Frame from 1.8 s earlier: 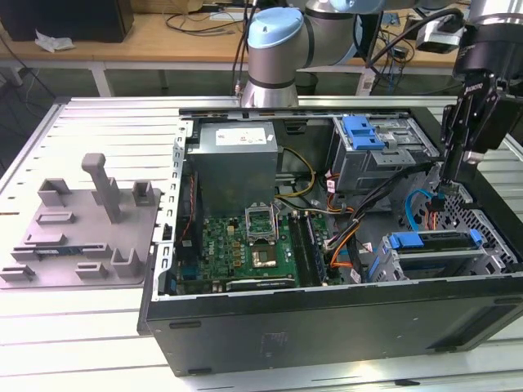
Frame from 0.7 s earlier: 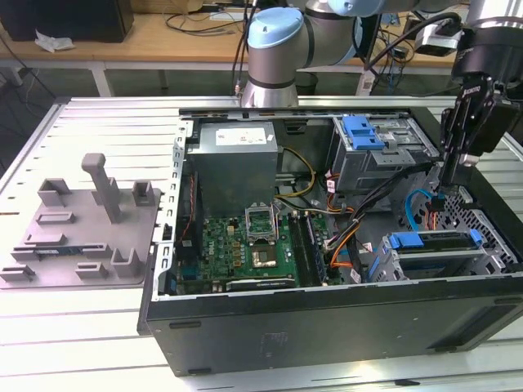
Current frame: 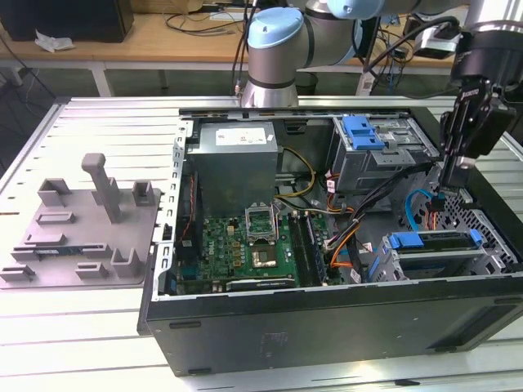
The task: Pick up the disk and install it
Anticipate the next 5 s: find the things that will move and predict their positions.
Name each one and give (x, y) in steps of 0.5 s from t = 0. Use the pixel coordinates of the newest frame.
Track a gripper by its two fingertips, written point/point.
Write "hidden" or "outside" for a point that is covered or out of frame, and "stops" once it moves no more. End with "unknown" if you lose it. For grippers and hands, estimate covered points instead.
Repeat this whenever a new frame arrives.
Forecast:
gripper: (446, 186)/(454, 189) (447, 188)/(452, 190) (445, 189)/(451, 191) (446, 188)/(448, 189) (446, 188)/(448, 189) (445, 188)/(448, 189) (445, 189)/(447, 190) stops

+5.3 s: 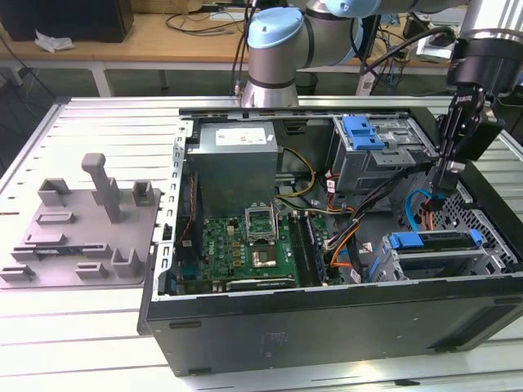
black power connector with colored wires: (432, 205) (432, 203) (432, 203) (432, 203) (433, 203) (433, 203) (434, 203) (437, 203) (440, 204) stops
gripper: (441, 189)/(443, 190) (441, 186)/(443, 187) (442, 184)/(444, 185) (442, 184)/(444, 185) (442, 187)/(444, 189) (444, 189)/(446, 191) (444, 189)/(446, 191) (448, 189)/(450, 191) (451, 193)/(453, 195) (454, 196)/(456, 198) (456, 198)/(458, 200)

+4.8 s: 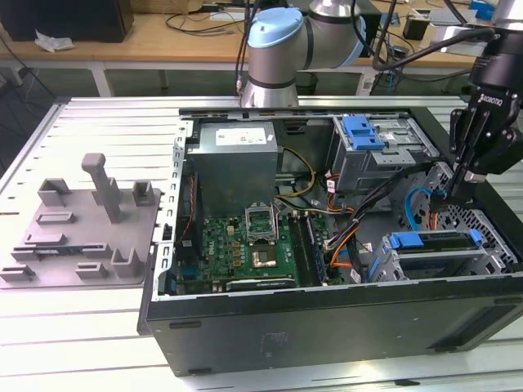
black power connector with colored wires: (444, 206) (444, 206) (444, 206) (444, 207) (444, 208) (447, 211) (449, 214) (451, 216) (452, 218) stops
gripper: (455, 197)/(457, 199) (456, 198)/(458, 201) (455, 199)/(457, 202) (452, 200)/(454, 202) (450, 203)/(452, 206) (451, 208)/(454, 211) (452, 210)/(455, 213) (454, 212)/(457, 215) (455, 214)/(458, 218) stops

